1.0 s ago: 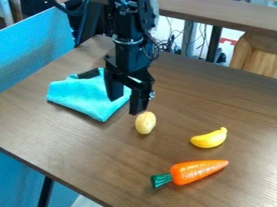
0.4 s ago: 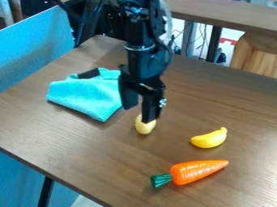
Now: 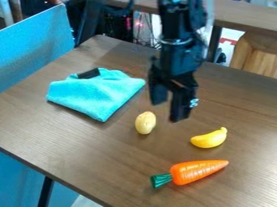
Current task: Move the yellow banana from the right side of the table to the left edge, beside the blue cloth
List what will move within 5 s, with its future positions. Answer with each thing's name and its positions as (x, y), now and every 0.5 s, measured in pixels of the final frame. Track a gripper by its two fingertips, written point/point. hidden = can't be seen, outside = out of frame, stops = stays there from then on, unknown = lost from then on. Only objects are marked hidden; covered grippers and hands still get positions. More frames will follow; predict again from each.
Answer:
yellow toy banana: (210, 139) (210, 139) (210, 139) (208, 139) (207, 140) (175, 136) (122, 129) (70, 122) (34, 120) (20, 125) (18, 128)
black robot gripper: (159, 103)/(178, 120) (184, 106)/(202, 124) (190, 117)/(207, 133) (194, 126)/(209, 140) (199, 136)/(211, 147) (170, 136)/(181, 146) (118, 129)/(130, 138) (67, 123)/(79, 130) (31, 121)/(43, 127) (17, 126)/(30, 132) (25, 121)/(40, 130)

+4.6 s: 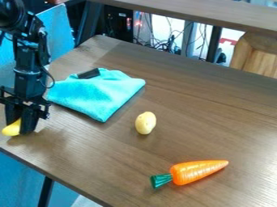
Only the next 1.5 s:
yellow toy banana: (17, 126) (18, 129) (19, 131) (20, 133)
black robot gripper: (14, 127)/(27, 133) (28, 120)/(44, 129) (41, 114)/(61, 126) (52, 108)/(74, 123)

